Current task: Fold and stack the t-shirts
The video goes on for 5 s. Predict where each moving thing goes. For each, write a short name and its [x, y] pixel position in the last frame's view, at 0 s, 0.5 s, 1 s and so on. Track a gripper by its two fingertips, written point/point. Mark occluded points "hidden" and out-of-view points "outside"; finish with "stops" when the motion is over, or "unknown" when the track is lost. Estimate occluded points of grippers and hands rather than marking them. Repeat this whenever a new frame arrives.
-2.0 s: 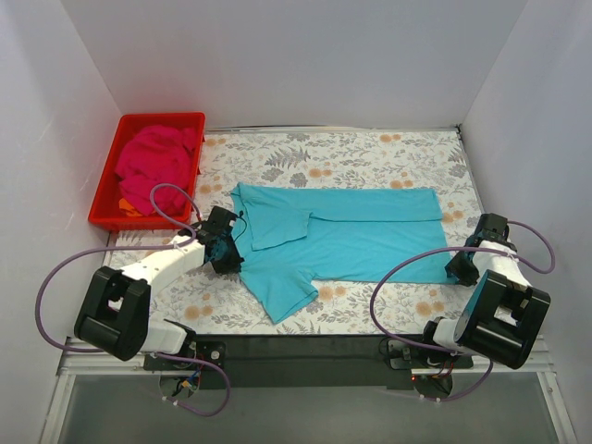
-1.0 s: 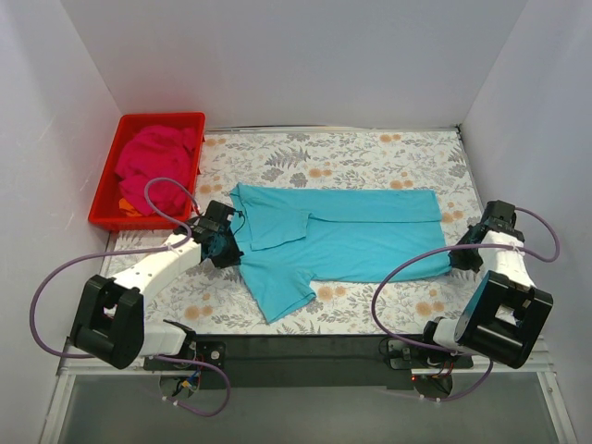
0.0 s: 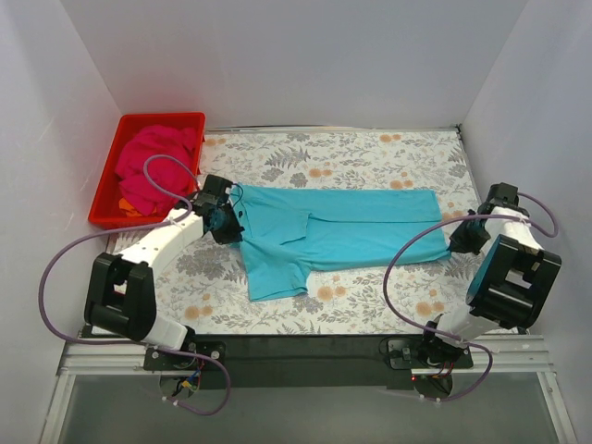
turquoise t-shirt: [331, 233] [330, 227] [330, 224] stops
robot's left gripper: [238, 240]/[241, 238] [234, 232]/[237, 230] [231, 231]/[234, 229] [232, 232]/[234, 231] [220, 230]/[241, 216] [234, 276]/[256, 263] [246, 282]/[261, 274] [254, 282]/[259, 279] [263, 247]/[266, 245] [259, 226]/[270, 221] [267, 273]/[281, 261]
robot's right gripper: [449, 249]/[451, 250] [449, 238]/[451, 239] [447, 231]/[448, 232] [443, 229]/[445, 230] [433, 215]/[451, 230] [362, 247]/[379, 255] [314, 257]/[329, 262] [303, 261]/[311, 263] [304, 248]/[305, 249] [306, 222]/[307, 222] [305, 224]/[306, 225]

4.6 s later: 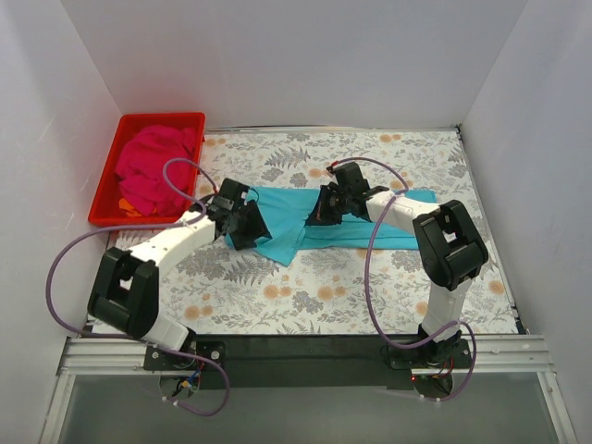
robot's left gripper: [257, 245]/[271, 237] [271, 270]/[283, 259] [275, 269]/[282, 261] [277, 262]/[280, 260] [272, 208]/[275, 207] [277, 198]/[280, 197] [277, 194]/[279, 193] [281, 188]/[284, 186] [252, 203]/[276, 189] [221, 250]/[243, 231] [228, 248]/[242, 234]
robot's right gripper: [306, 223]/[307, 223] [306, 227]/[307, 227] [306, 229]/[307, 229] [306, 231]/[308, 231] [306, 223]/[307, 223] [310, 214]/[313, 215] [312, 206]/[318, 208] [316, 200]/[332, 202] [344, 216]/[363, 216] [409, 236]/[427, 249] [423, 241]/[435, 257]

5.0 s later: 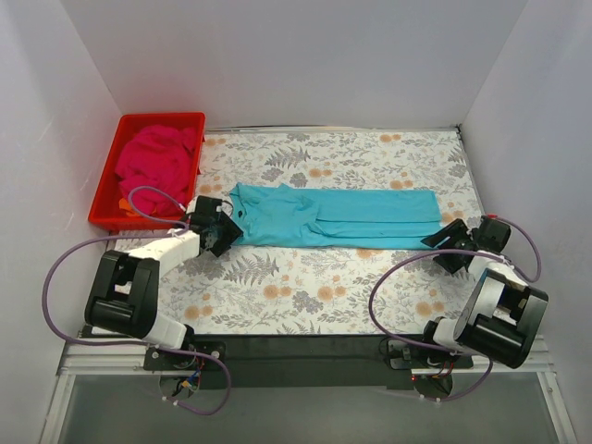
turquoise t-shirt: [334, 217] [334, 217] [333, 220] [330, 231] [328, 233] stops
robot's left gripper: [229, 247]/[241, 235] [228, 243]/[234, 238] [228, 242]/[231, 240] [218, 261]/[221, 258] [207, 251]/[227, 234] [240, 242]/[254, 234] [242, 252]/[250, 248] [240, 254]/[247, 249] [239, 255]/[246, 250] [238, 255]/[245, 250] [226, 253]/[237, 245]
robot's right gripper: [424, 241]/[435, 256] [433, 237]/[440, 249] [443, 248]/[444, 249] [445, 256]/[447, 259] [433, 245]/[447, 258] [359, 247]/[368, 248] [328, 253]/[336, 253] [329, 250]/[336, 250] [340, 224]/[348, 225] [383, 225]/[393, 227] [410, 246]/[421, 251]

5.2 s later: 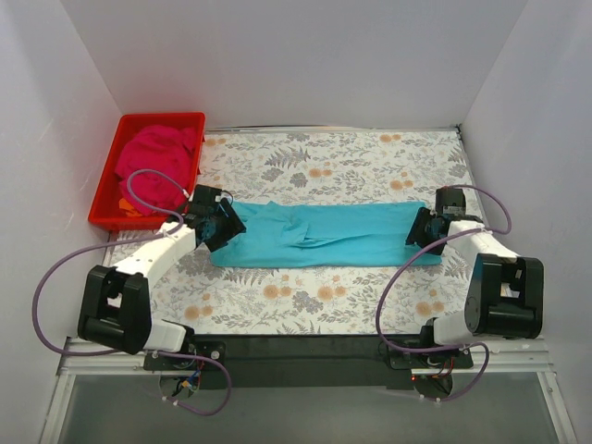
turquoise t-shirt: [327, 235] [327, 235] [327, 235] [325, 234] [327, 237] [318, 241] [303, 241] [302, 236] [301, 234] [298, 226] [297, 224]
robot's left gripper: [227, 243]/[244, 231] [227, 253]/[239, 244] [229, 239]/[249, 225] [248, 251]/[266, 239] [255, 207]/[272, 199] [264, 182]/[282, 178] [261, 169]/[282, 161] [256, 160]/[280, 149] [263, 206]/[280, 199] [263, 198]/[280, 193] [248, 225]/[272, 216]
robot's right gripper: [408, 243]/[422, 249] [420, 248]/[433, 257] [405, 239]/[421, 246] [375, 252]/[392, 254] [349, 282]/[366, 275] [297, 316]/[311, 305] [277, 305]/[292, 292] [321, 284]/[339, 274] [350, 278]/[369, 273] [345, 281]/[364, 276] [343, 284]/[360, 280]

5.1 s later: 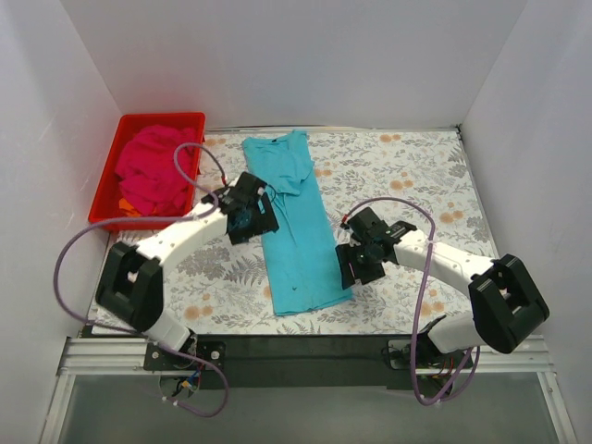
turquoise t-shirt: [297, 224] [297, 224] [297, 224] [296, 231] [294, 236] [291, 223] [290, 213] [289, 208] stops
robot's left gripper: [248, 241]/[274, 231] [256, 304]/[280, 294] [262, 313]/[282, 306] [273, 313]/[277, 312] [267, 331]/[271, 330] [263, 273]/[266, 271] [257, 245]/[261, 244] [255, 228]/[259, 226] [256, 225]/[260, 224] [254, 227]/[259, 226] [250, 225]/[268, 217]
robot's right gripper: [343, 287]/[360, 283] [343, 296]/[358, 292] [341, 297]/[355, 294] [346, 298]/[348, 298] [350, 311]/[352, 311] [326, 262]/[328, 262] [327, 236]/[329, 235] [324, 221]/[325, 221] [324, 219]/[325, 219] [320, 218]/[325, 217] [315, 216]/[327, 213]

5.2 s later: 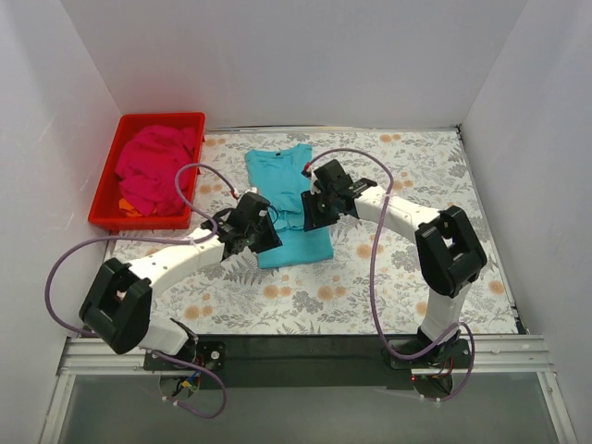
turquoise t-shirt: [289, 206] [289, 206] [288, 206] [287, 211] [287, 213] [287, 213] [287, 216] stops
robot's left gripper: [275, 244]/[281, 242] [275, 268]/[279, 266] [276, 269]/[280, 267] [271, 286]/[276, 284] [267, 267]/[276, 263] [271, 269]/[276, 267] [273, 273]/[277, 271] [260, 270]/[270, 266] [259, 239]/[265, 235] [256, 235]/[267, 228] [263, 274]/[268, 270]
robot's right gripper: [305, 229]/[313, 226] [298, 236]/[304, 234] [303, 202]/[310, 201] [317, 222]/[326, 222] [298, 232]/[304, 231] [286, 241]/[290, 240] [287, 215]/[293, 214] [301, 203]/[308, 201] [306, 215]/[313, 215] [320, 213]/[326, 214] [314, 264]/[319, 264]

